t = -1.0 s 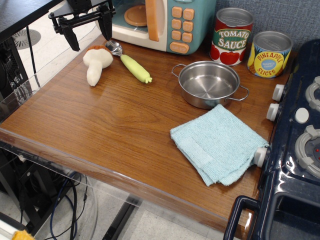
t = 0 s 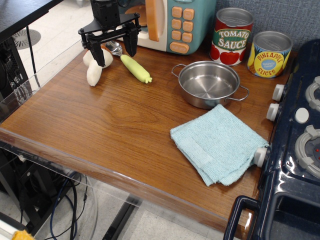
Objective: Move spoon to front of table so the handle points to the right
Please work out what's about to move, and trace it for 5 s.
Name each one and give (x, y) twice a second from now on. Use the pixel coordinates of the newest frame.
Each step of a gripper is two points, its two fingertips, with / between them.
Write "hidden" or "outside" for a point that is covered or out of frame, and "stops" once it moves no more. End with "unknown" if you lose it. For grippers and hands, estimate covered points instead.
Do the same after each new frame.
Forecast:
spoon with yellow-green handle: (130, 63) (130, 63) (130, 63) (132, 63) (131, 63) (131, 48) (111, 38) (68, 58) (50, 91) (58, 117) (58, 119)
black two-finger gripper: (102, 66)/(133, 56) (116, 70)/(144, 62) (126, 76)/(148, 71) (130, 74)/(143, 70) (130, 74)/(143, 70) (130, 61)/(143, 56) (110, 52)/(126, 43) (72, 74)/(87, 62) (54, 105)/(69, 94) (63, 129)/(77, 119) (63, 134)/(79, 122)

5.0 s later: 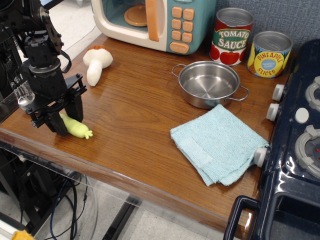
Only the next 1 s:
black two-finger gripper: (63, 134)/(79, 122) (57, 125)/(82, 109) (51, 115)/(85, 95)

